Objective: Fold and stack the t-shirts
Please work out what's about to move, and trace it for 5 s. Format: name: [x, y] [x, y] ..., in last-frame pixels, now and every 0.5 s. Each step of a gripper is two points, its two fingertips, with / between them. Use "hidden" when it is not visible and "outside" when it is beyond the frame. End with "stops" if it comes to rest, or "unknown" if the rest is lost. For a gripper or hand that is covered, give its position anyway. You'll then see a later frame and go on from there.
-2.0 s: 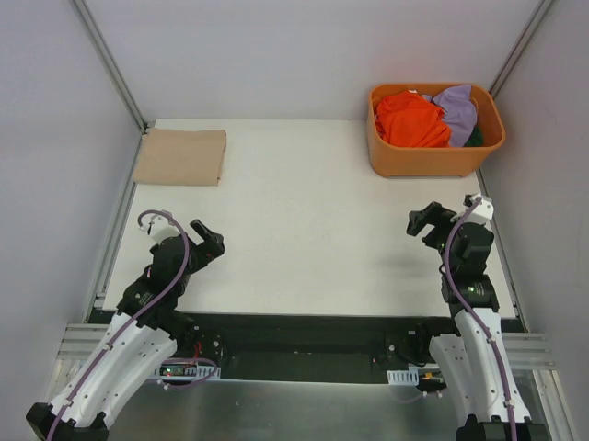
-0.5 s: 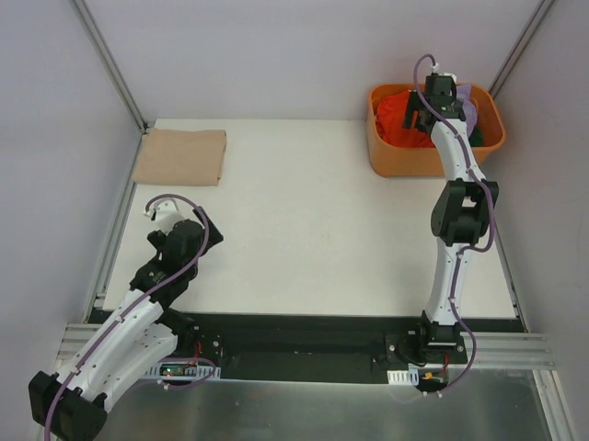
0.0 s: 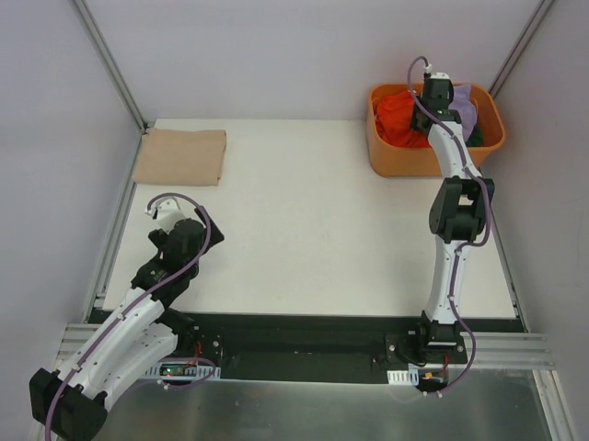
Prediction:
orange t-shirt: [410, 120] [410, 103] [343, 97] [322, 158] [311, 213] [305, 248] [305, 248] [305, 247] [303, 247] [301, 246] [315, 232]
robot's left gripper: [183, 238]/[212, 223] [182, 238]/[211, 223] [190, 239]/[217, 224] [193, 251]/[217, 235] [213, 272]/[239, 257] [234, 293]/[253, 284] [252, 291]/[258, 289] [254, 282]/[254, 282] [253, 280]/[253, 280] [252, 278]/[252, 278] [242, 226]/[242, 226]
robot's right gripper: [420, 124]/[420, 124] [421, 73]/[421, 73] [362, 58]/[362, 58] [322, 178]/[342, 169] [361, 238]/[391, 238] [363, 253]/[392, 256] [364, 258]/[393, 261] [356, 272]/[382, 272] [344, 288]/[356, 285] [351, 290]/[353, 290] [372, 242]/[372, 242]

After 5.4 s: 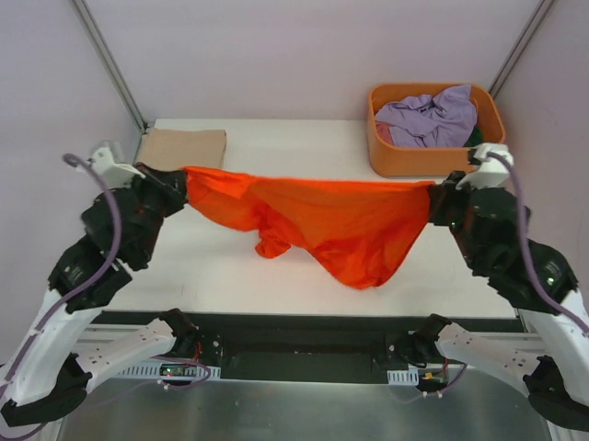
orange t-shirt: [327, 220] [311, 183] [292, 144] [280, 118] [286, 172] [292, 211] [294, 217] [296, 235] stops
robot's left gripper: [184, 169]/[184, 169] [120, 125]/[120, 125] [183, 81]/[183, 81] [141, 28]/[141, 28] [199, 240]/[199, 240] [220, 269]/[220, 269] [203, 271]/[203, 271] [189, 288]/[195, 273] [184, 264]/[200, 236] [222, 215]/[246, 198] [225, 221]/[250, 207]
robot's right gripper: [433, 186]/[433, 186] [461, 152]/[461, 152] [413, 118]/[413, 118] [406, 94]/[406, 94] [374, 239]/[374, 239] [373, 284]/[373, 284] [373, 293]/[373, 293] [365, 311]/[383, 313] [373, 251]/[404, 257] [359, 205]/[386, 210] [368, 211]/[394, 217]

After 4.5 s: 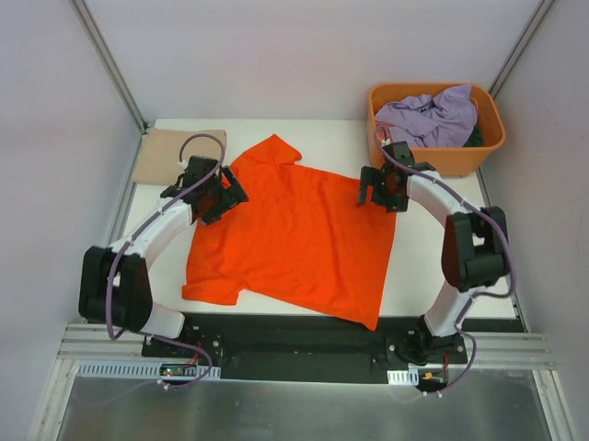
orange t-shirt: [294, 236] [297, 236] [300, 235] [301, 235] [302, 231] [305, 219] stops
robot's left gripper: [222, 215]/[247, 199] [225, 221]/[250, 207] [229, 218]/[254, 205] [222, 212]/[248, 199] [222, 242]/[247, 228] [229, 229]/[254, 216] [197, 259]/[222, 240] [192, 289]/[213, 270] [200, 285]/[212, 273] [203, 284]/[212, 277] [211, 279]/[215, 275]
robot's right gripper: [359, 205]/[386, 210] [368, 211]/[394, 217] [373, 212]/[400, 219] [367, 213]/[397, 215] [362, 253]/[391, 257] [369, 227]/[397, 232] [366, 240]/[397, 242] [368, 262]/[397, 264] [368, 265]/[398, 268] [369, 268]/[399, 271] [372, 270]/[402, 273]

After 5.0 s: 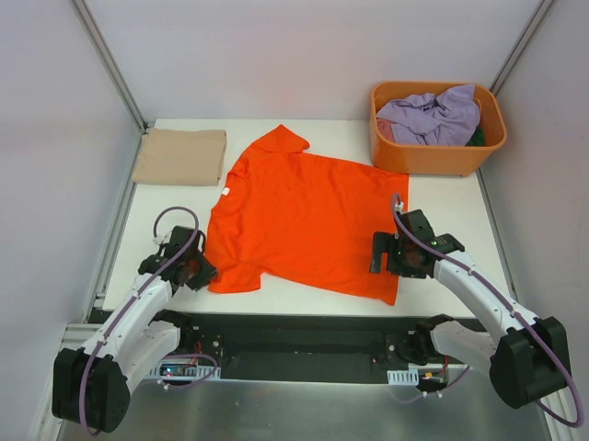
orange t-shirt: [306, 216] [306, 216] [306, 216] [306, 216] [306, 216] [306, 216] [306, 215] [307, 210] [309, 202] stops
robot's left gripper: [211, 279]/[216, 274] [215, 289]/[222, 283] [221, 293]/[226, 288] [224, 286]/[224, 286] [224, 280]/[224, 280] [221, 275]/[221, 275] [222, 267]/[222, 267] [228, 236]/[228, 236] [237, 204]/[237, 204] [246, 187]/[246, 187] [234, 182]/[259, 169]
robot's right gripper: [372, 270]/[402, 273] [373, 270]/[403, 274] [373, 270]/[403, 274] [365, 289]/[397, 289] [371, 302]/[393, 302] [381, 303]/[393, 302] [387, 300]/[387, 300] [384, 276]/[384, 276] [389, 256]/[389, 256] [394, 244]/[395, 245] [386, 231]/[417, 237]

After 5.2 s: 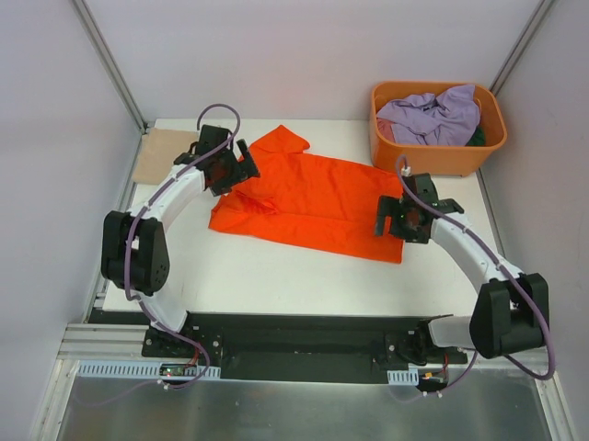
orange t-shirt: [310, 198] [308, 207] [302, 232] [303, 242] stops
robot's left gripper: [233, 188]/[259, 175] [233, 214]/[257, 201] [223, 264]/[247, 248] [231, 271]/[256, 255] [250, 247]/[277, 236] [257, 219]/[287, 214] [238, 157]/[263, 151] [245, 169]/[261, 168] [254, 171]/[254, 171] [254, 176]/[254, 176] [255, 190]/[255, 190]
robot's right gripper: [375, 234]/[404, 239] [351, 249]/[378, 252] [359, 270]/[386, 273] [365, 278]/[392, 280] [366, 279]/[394, 282] [373, 273]/[402, 275] [386, 254]/[417, 259] [387, 255]/[418, 260] [388, 252]/[418, 257] [387, 211]/[417, 219] [381, 191]/[406, 198]

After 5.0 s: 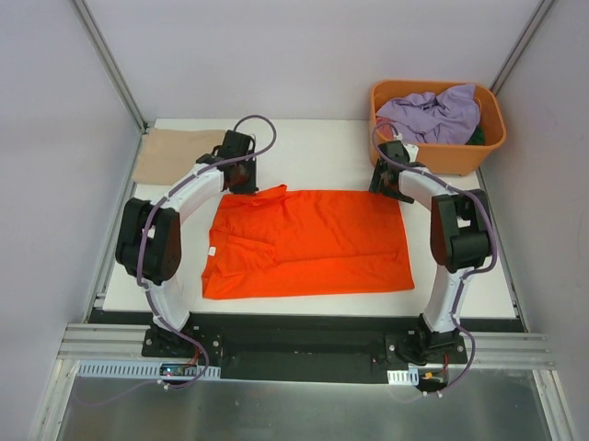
orange t-shirt: [306, 244] [309, 249] [311, 255] [313, 260] [313, 260] [313, 260] [313, 261] [314, 261] [315, 262] [317, 267] [315, 270]
robot's left gripper: [255, 192]/[255, 192] [252, 207]/[252, 207] [250, 232]/[250, 232] [250, 247]/[250, 247] [251, 247]/[251, 247] [251, 247]/[251, 247] [250, 247]/[250, 247] [250, 247]/[250, 247] [250, 247]/[250, 247] [246, 248]/[246, 248] [237, 252]/[237, 252]
robot's right gripper: [382, 192]/[406, 198] [381, 190]/[405, 198] [384, 198]/[410, 206] [372, 187]/[397, 195] [368, 180]/[387, 186] [366, 186]/[386, 189] [360, 191]/[377, 192] [373, 195]/[383, 195] [379, 194]/[379, 194] [389, 200]/[389, 200] [397, 219]/[397, 219]

